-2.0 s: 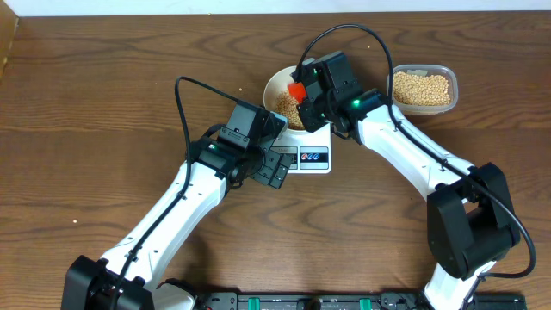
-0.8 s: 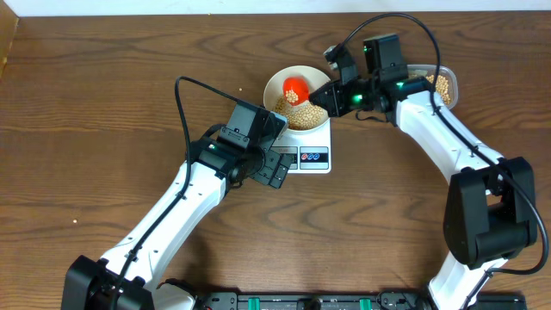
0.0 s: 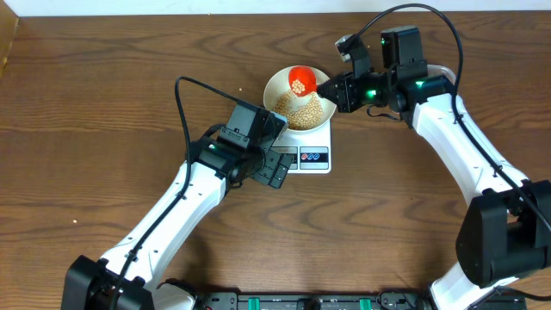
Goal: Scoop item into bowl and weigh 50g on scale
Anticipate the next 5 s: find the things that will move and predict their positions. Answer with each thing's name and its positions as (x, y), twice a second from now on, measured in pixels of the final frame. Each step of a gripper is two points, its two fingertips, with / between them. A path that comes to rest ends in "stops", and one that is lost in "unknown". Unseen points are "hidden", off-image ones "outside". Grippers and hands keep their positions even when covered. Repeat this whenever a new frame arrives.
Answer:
red measuring scoop: (310, 84) (313, 86) (311, 93) (314, 94) (313, 95) (318, 86) (325, 77) (332, 73) (325, 82) (319, 90) (312, 98)
robot's right gripper: (319, 90)/(319, 90) (322, 92)/(322, 92) (317, 99)/(317, 99) (319, 101)/(319, 101) (316, 103)/(316, 103) (326, 91)/(326, 91) (337, 83)/(337, 83) (344, 80)/(344, 80) (338, 82)/(338, 82) (321, 98)/(321, 98) (316, 105)/(316, 105)

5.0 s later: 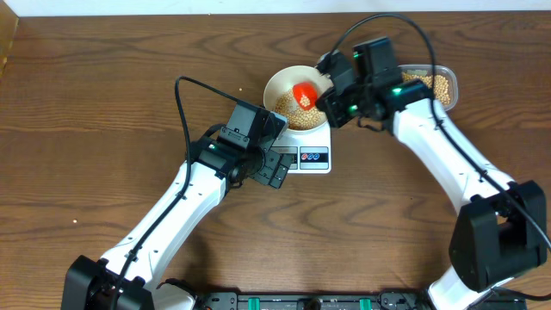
red measuring scoop: (312, 98) (312, 99) (312, 98) (312, 96) (312, 96) (319, 90) (328, 81) (324, 84) (311, 97) stops
robot's right gripper: (316, 105)/(316, 105) (317, 105)/(317, 105) (317, 106)/(317, 106) (318, 102)/(318, 102) (319, 100)/(319, 100) (325, 96)/(325, 96) (337, 86)/(337, 86) (333, 90)/(333, 90) (317, 105)/(317, 105) stops

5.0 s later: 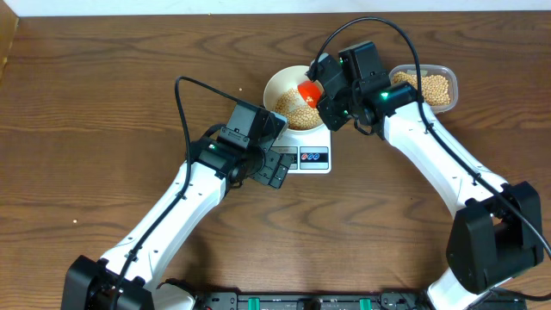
red measuring scoop: (315, 98) (318, 93) (321, 89) (323, 84) (377, 65) (442, 69) hidden hidden hidden hidden (426, 99)
robot's right gripper: (320, 104)/(320, 104) (320, 100)/(320, 100) (329, 94)/(329, 94) (334, 89)/(334, 89) (373, 76)/(373, 76) (470, 79)/(470, 79) (458, 83)/(458, 83) (448, 89)/(448, 89) (439, 81)/(439, 81) (421, 96)/(426, 101) (404, 102)/(428, 124)

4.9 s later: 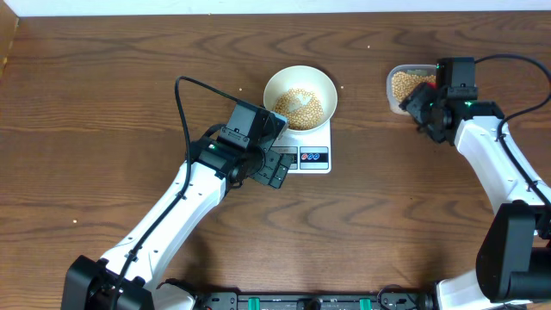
robot's left gripper: (251, 150)/(285, 168) (251, 150)/(285, 168) (251, 150)/(285, 168) (251, 150)/(285, 168) (251, 150)/(285, 168) (251, 150)/(285, 168) (251, 150)/(285, 168) (251, 150)/(285, 168) (251, 150)/(285, 168) (250, 149)/(284, 168) (178, 108)/(223, 117)
robot's right gripper: (407, 101)/(428, 121) (398, 105)/(429, 129) (411, 109)/(458, 106) (424, 181)/(479, 172) (426, 176)/(482, 166) (416, 175)/(469, 167) (408, 176)/(457, 169) stops

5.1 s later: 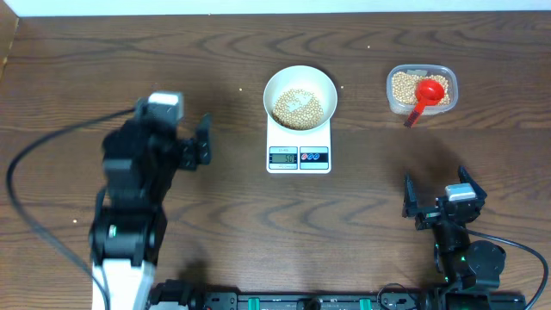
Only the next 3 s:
robot's left gripper: (159, 113)/(206, 118) (146, 158)/(193, 161) (153, 172)/(198, 174) stops

